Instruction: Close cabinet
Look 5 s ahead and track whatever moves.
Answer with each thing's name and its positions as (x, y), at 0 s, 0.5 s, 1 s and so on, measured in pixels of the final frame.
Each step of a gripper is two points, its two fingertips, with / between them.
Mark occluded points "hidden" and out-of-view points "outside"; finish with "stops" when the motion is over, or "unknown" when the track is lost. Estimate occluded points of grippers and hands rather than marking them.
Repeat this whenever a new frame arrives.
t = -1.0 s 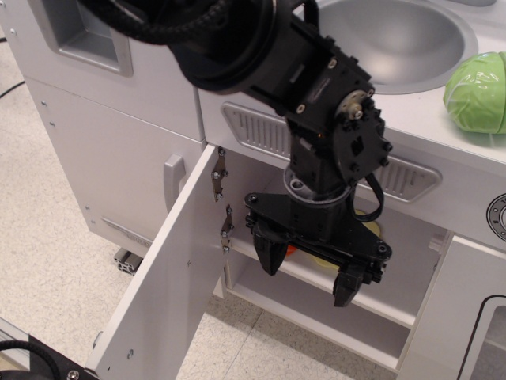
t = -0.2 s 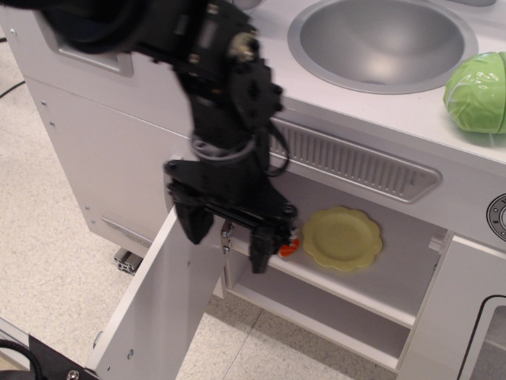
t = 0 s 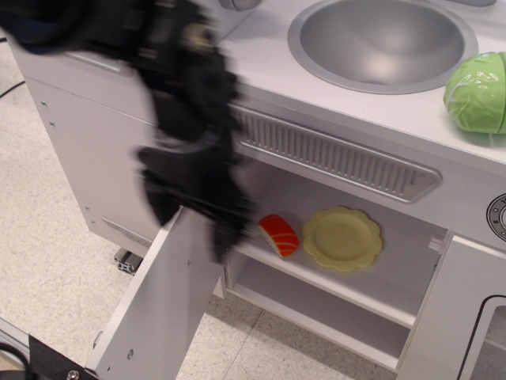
white cabinet door with gray handle: (166, 298) (166, 298) (166, 298) (203, 296) (264, 292) (281, 285) (280, 286) (283, 284) (296, 274) (312, 254) (319, 241)
black robot gripper: (163, 226)/(220, 262) (108, 204)/(159, 236) (130, 232)/(185, 257) (185, 251)/(243, 276) (242, 265)/(307, 287) (245, 269)/(308, 294) (209, 284)/(264, 321) (222, 318)/(276, 356) (256, 334)/(311, 370) (296, 314)/(355, 344) (319, 297)/(377, 322)

